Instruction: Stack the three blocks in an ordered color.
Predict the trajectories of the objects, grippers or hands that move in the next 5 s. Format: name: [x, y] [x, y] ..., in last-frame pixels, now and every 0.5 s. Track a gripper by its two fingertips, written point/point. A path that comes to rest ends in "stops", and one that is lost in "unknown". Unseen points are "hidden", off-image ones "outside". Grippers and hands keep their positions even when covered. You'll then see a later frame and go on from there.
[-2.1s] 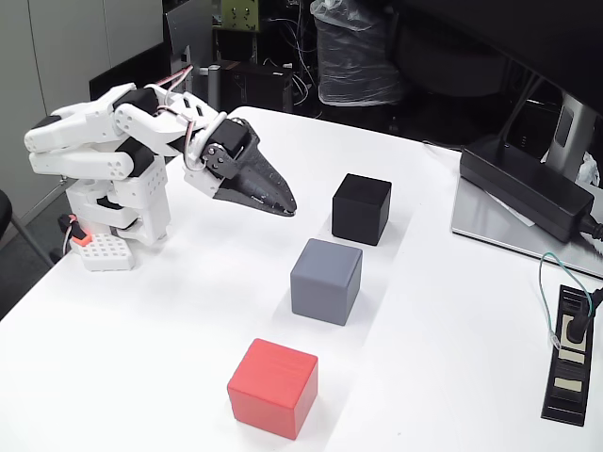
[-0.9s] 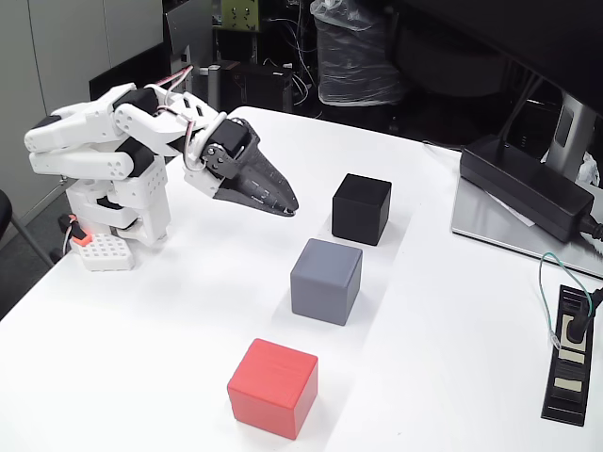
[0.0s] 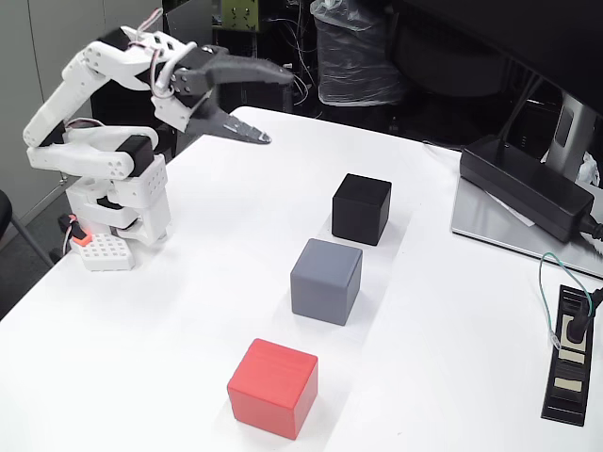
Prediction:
gray block: [326, 282] [326, 282] [326, 282] [326, 280] [327, 273] [328, 265] [325, 266] [301, 302] [257, 345] [251, 354] [253, 354]
red block: [273, 388] [273, 388] [273, 388] [273, 388] [273, 388] [273, 388] [273, 388] [274, 389] [280, 396] [283, 398] [285, 399]
gripper: [270, 140]/[299, 86] [286, 167]/[347, 147] [290, 222]/[356, 229] [301, 263]/[366, 277] [303, 279]/[363, 296] [316, 276]/[366, 288] [305, 257]/[361, 270] [271, 292]/[329, 312] [221, 339]/[276, 366] [228, 339]/[287, 366] [229, 337]/[311, 375]

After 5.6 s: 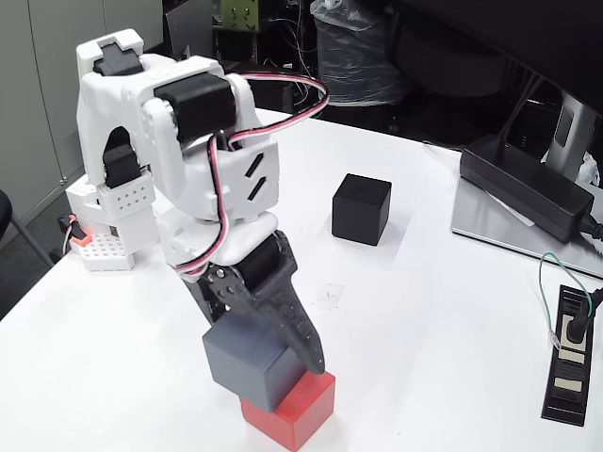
black block: [361, 209] [361, 209] [361, 209] [361, 209] [361, 209] [355, 208] [352, 203] [354, 195] [367, 155] [336, 140] [287, 174]
gripper: [229, 336]/[317, 375] [271, 274]/[372, 281] [313, 208]/[395, 203] [309, 161]/[377, 163] [325, 192]/[390, 199] [331, 207]/[394, 215] [334, 207]/[379, 212] [335, 192]/[381, 195] [346, 157]/[399, 155] [337, 148]/[397, 133] [265, 186]/[326, 168]

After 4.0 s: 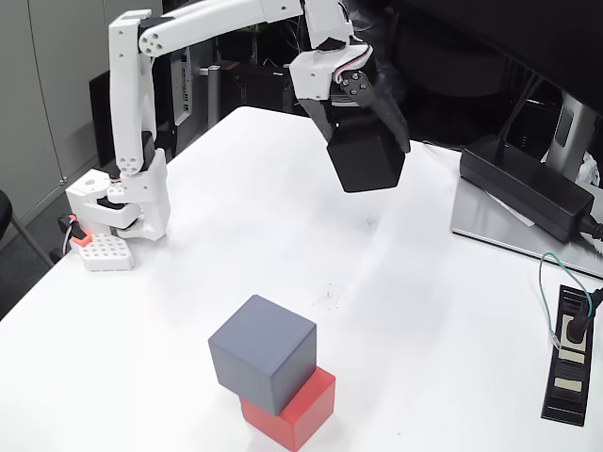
black block: [367, 155] [336, 140] [287, 174] [264, 235] [265, 259] [254, 290] [249, 299] stops
gripper: [346, 157]/[399, 155] [337, 148]/[397, 133] [265, 186]/[326, 168] [246, 252]/[307, 260] [252, 261]/[314, 266] [239, 292]/[297, 310] [236, 297]/[293, 318] [237, 297]/[294, 317] [237, 297]/[294, 317] [237, 298]/[294, 318] [234, 303]/[290, 326]

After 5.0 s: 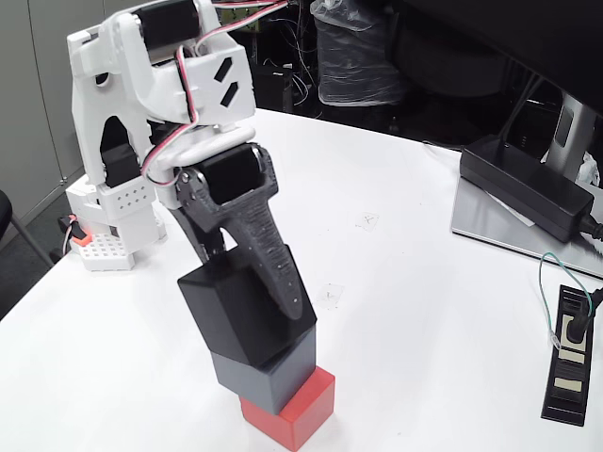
black block: [247, 301] [247, 301] [250, 309] [253, 319] stops
gripper: [234, 303]/[290, 326] [235, 302]/[291, 325] [234, 302]/[300, 330] [232, 297]/[316, 333] [261, 280]/[356, 301] [263, 183]/[358, 145] [266, 77]/[293, 42] [232, 32]/[233, 27] [234, 49]/[237, 39] [272, 135]/[276, 128] [281, 197]/[285, 193]

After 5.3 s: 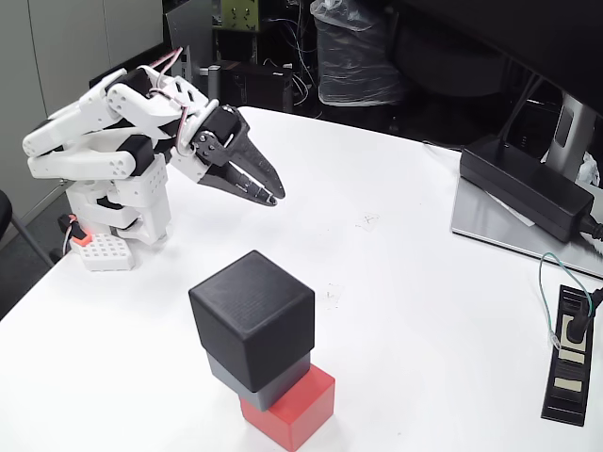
gripper: [279, 204]/[284, 200] [280, 216]/[284, 212] [298, 209]/[302, 204] stops

